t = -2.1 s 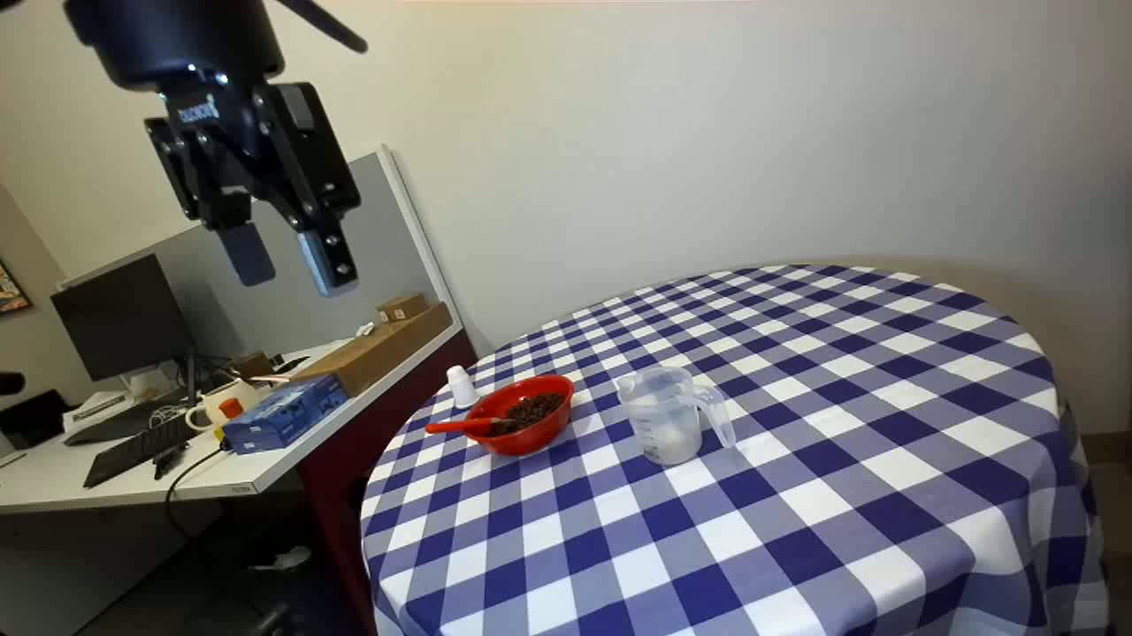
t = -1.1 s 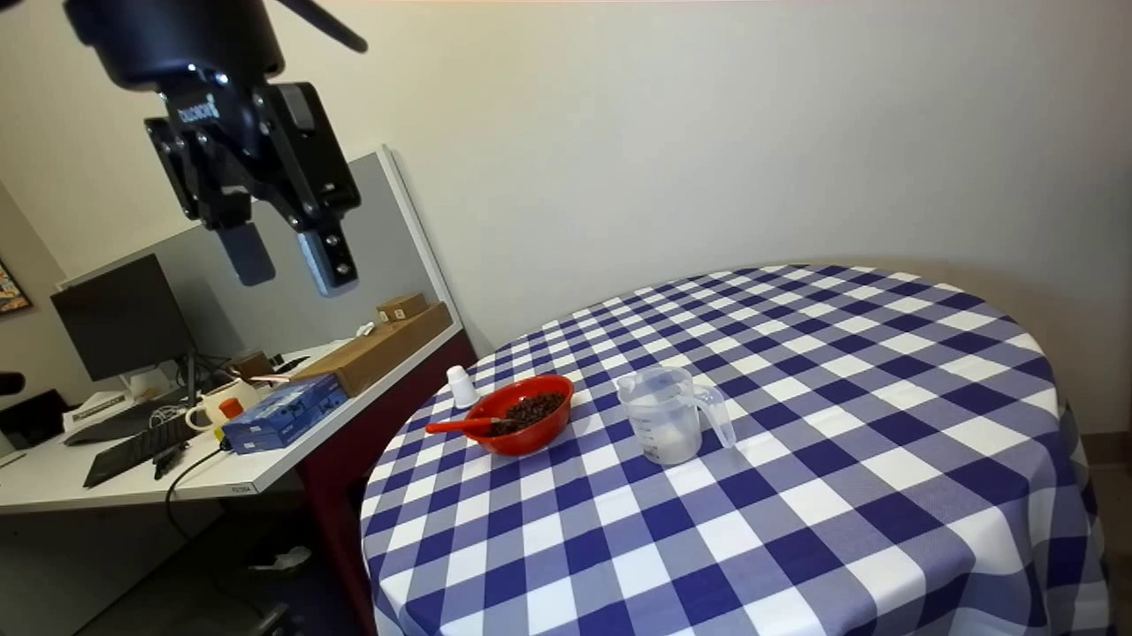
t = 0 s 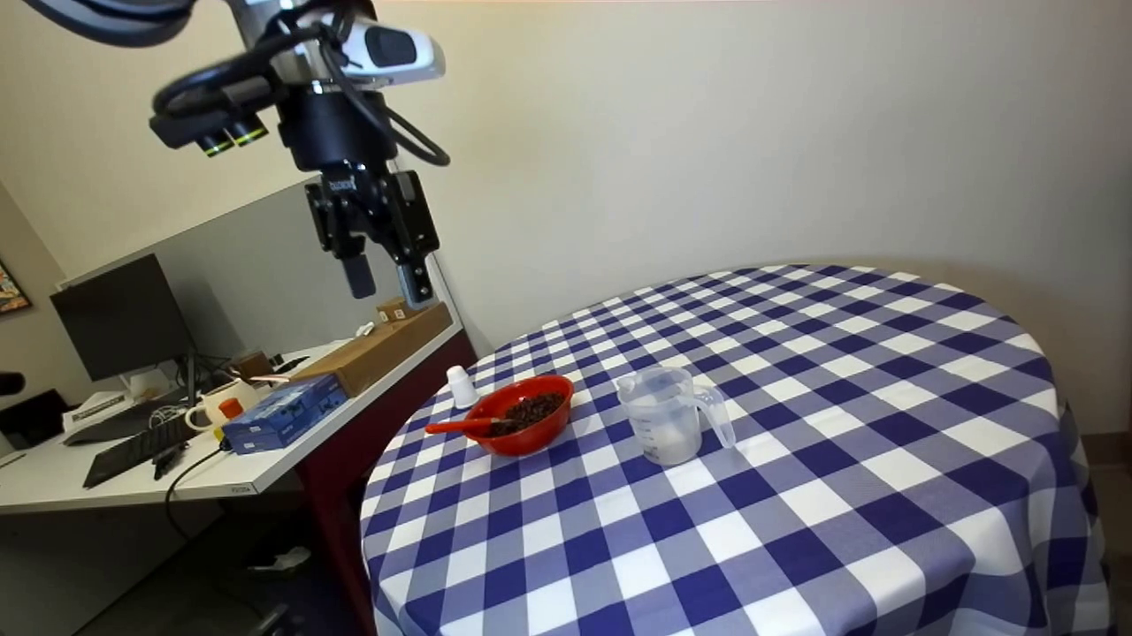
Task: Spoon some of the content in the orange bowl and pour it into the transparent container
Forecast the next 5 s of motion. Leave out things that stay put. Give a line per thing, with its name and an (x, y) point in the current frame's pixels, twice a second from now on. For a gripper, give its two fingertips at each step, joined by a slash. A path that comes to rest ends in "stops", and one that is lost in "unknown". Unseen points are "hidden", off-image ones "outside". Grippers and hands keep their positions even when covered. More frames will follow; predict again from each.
gripper: (422, 307)/(370, 298) (426, 316)/(387, 305) (431, 366)/(399, 350) (423, 379)/(394, 363) (440, 405)/(417, 386) (453, 423)/(432, 403) (457, 440)/(443, 425) (454, 433)/(449, 429) (458, 431)/(454, 426) (449, 444)/(444, 439) (440, 449)/(434, 445)

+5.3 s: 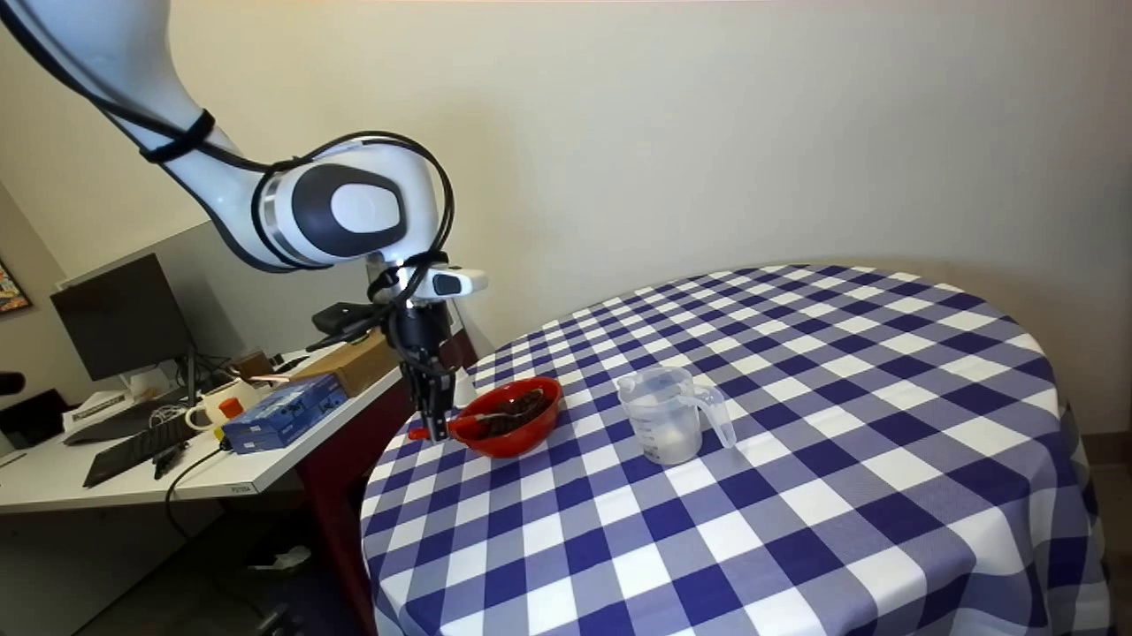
red-handled metal spoon: (472, 420) (488, 392) (506, 365) (533, 353) (560, 355) (578, 362) (591, 370) (599, 375) (606, 379) stops
small portion of dark beans: (522, 406) (537, 375) (556, 346) (586, 333) (615, 335) (635, 343) (647, 350) (656, 356) (664, 358) (671, 355) (671, 351)
gripper: (440, 442)/(435, 438) (453, 420)/(447, 417) (471, 389)/(464, 386) (496, 379)/(490, 375) (520, 384)/(513, 379) (536, 391)/(530, 386) (545, 402)/(538, 396) (557, 413)/(549, 408) (564, 413)/(556, 409) (573, 413)/(564, 410) (578, 410)/(569, 409)

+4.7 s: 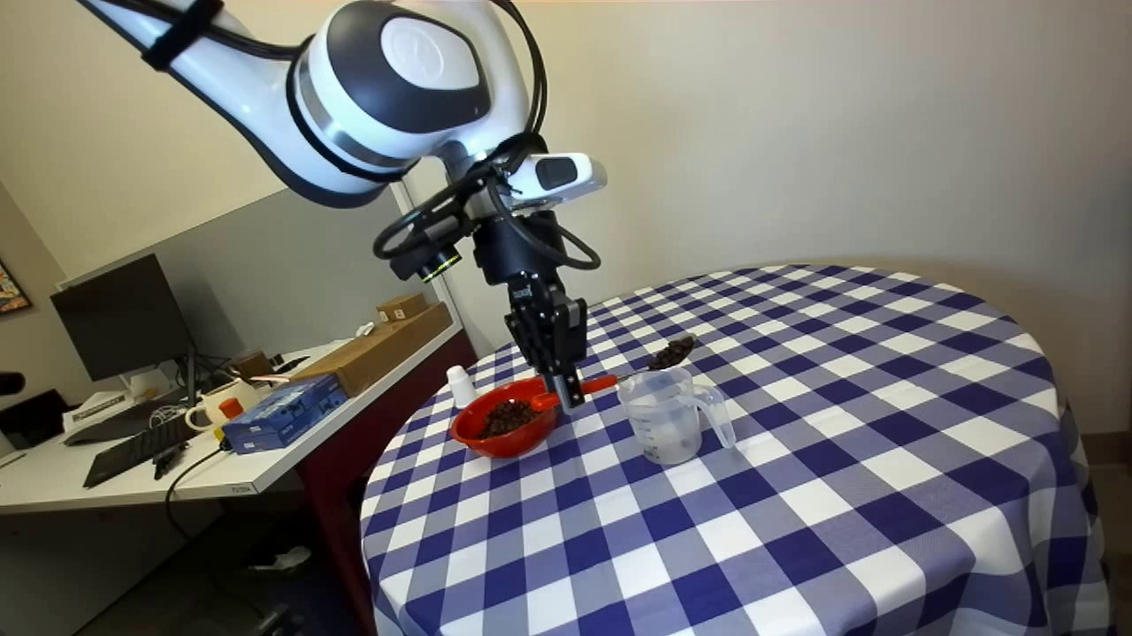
small portion of dark beans: (674, 353) (669, 350) (668, 352) (667, 356) (665, 358) (666, 363) (666, 367) (666, 366) (666, 395) (667, 435) (669, 445)

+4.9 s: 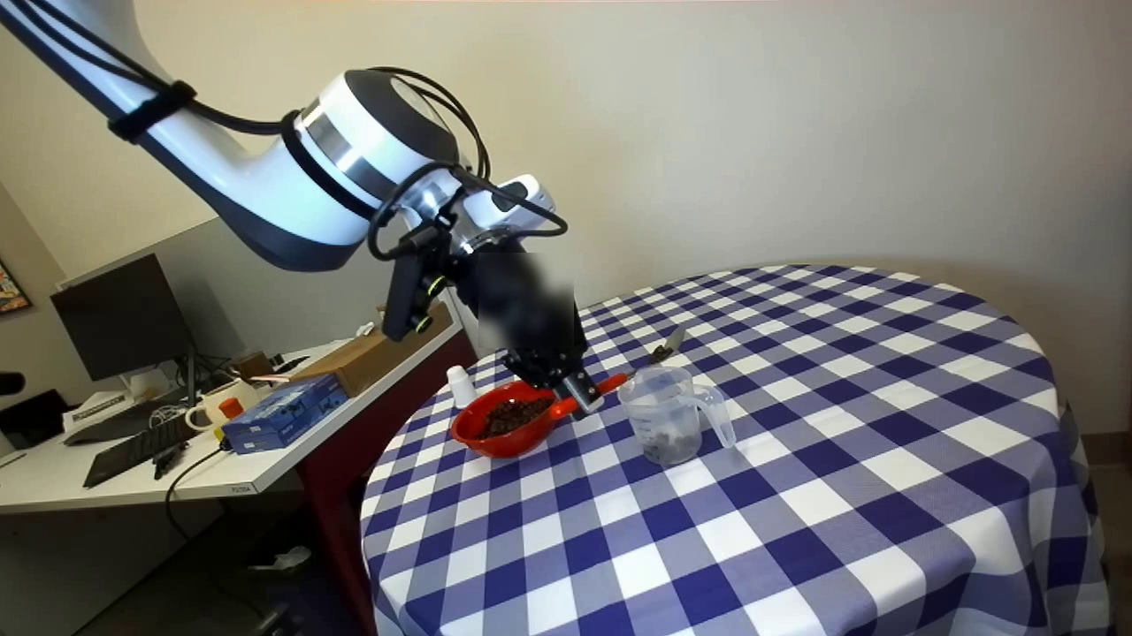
red-handled metal spoon: (619, 378) (621, 375) (623, 371) (623, 368) (624, 366) (622, 359) (602, 358) (554, 369) (506, 380) (441, 397) (440, 410)
gripper: (596, 409)/(587, 415) (598, 405)/(589, 413) (602, 400)/(593, 409) (603, 397)/(595, 408) (604, 392)/(596, 404) (603, 389)/(596, 402) (605, 369)/(600, 384) (569, 406)/(562, 417) (487, 402)/(476, 408) (407, 416)/(394, 420) (413, 425)/(400, 429)

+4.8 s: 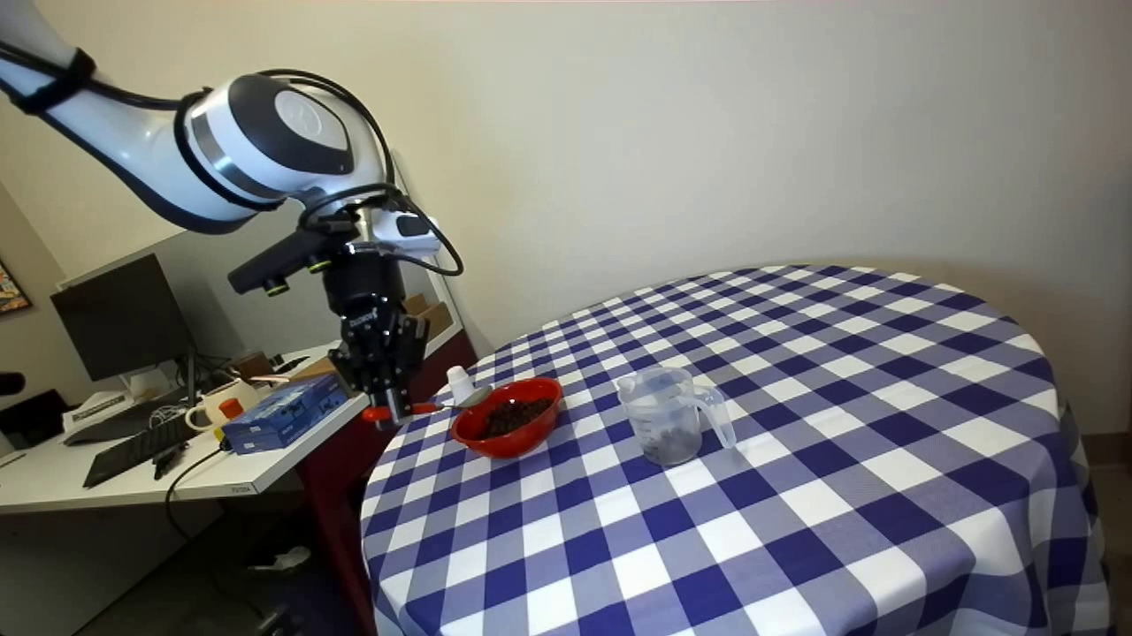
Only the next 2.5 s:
red-handled metal spoon: (432, 406) (453, 415) (471, 420) (487, 426) stops
gripper: (405, 422)/(392, 426) (431, 429)/(419, 432) (459, 437)/(447, 439) (472, 441)/(461, 443) (484, 434)/(446, 441) (499, 367)/(447, 376)

